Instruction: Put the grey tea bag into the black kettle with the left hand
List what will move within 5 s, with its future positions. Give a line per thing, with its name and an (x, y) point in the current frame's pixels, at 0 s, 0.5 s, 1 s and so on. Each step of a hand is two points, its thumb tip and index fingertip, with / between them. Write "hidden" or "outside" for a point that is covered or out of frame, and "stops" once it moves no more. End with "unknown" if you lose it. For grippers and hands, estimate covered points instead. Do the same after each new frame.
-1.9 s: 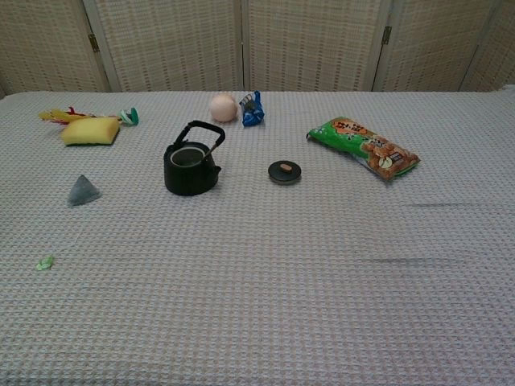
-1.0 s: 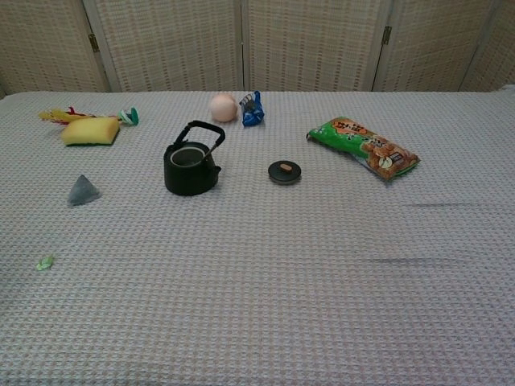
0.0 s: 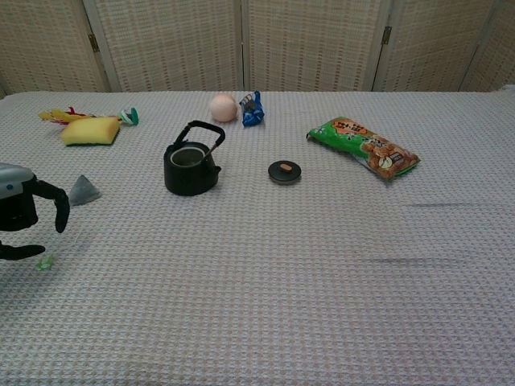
left robot hand: (43, 249)/(60, 231) (52, 265)/(68, 247) (53, 274)/(69, 256) (49, 274)/(63, 256) (44, 274)/(54, 259) (42, 271)/(45, 263) (38, 266)/(39, 260) (23, 252)/(24, 247) (13, 227)/(14, 222) (20, 192)/(22, 186) (39, 152)/(41, 146)

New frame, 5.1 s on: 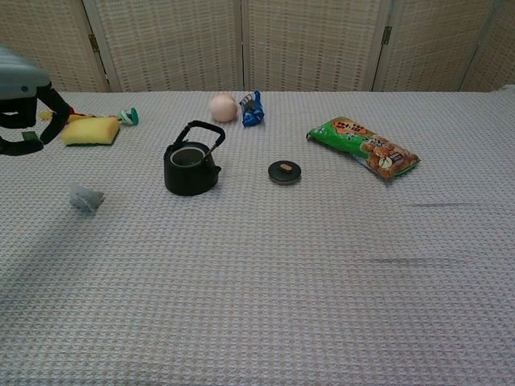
grey pyramid tea bag: (85, 199) (108, 209) (126, 161) (145, 140) (177, 150) (193, 136) (201, 156) (200, 150) (185, 144) (192, 154) (192, 154)
left robot hand: (42, 146)/(44, 141) (65, 108)/(68, 101) (96, 62)/(99, 56) (123, 39)/(126, 33) (162, 32)/(165, 26) (183, 40)/(186, 34) (185, 56)/(189, 51) (181, 54)/(184, 48) (171, 60)/(174, 54) (157, 112)/(167, 101) (124, 171)/(187, 122)

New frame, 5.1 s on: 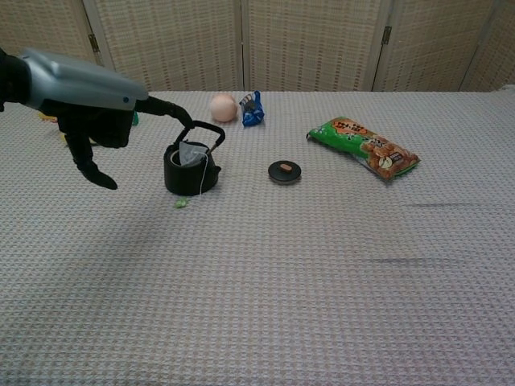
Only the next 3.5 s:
left robot hand: (116, 187)/(192, 127) (123, 169)/(182, 123) (147, 157)/(189, 133) (161, 167)/(199, 144) (158, 173)/(195, 151) (154, 183)/(191, 159) (154, 183)/(191, 158) (154, 170)/(192, 145)

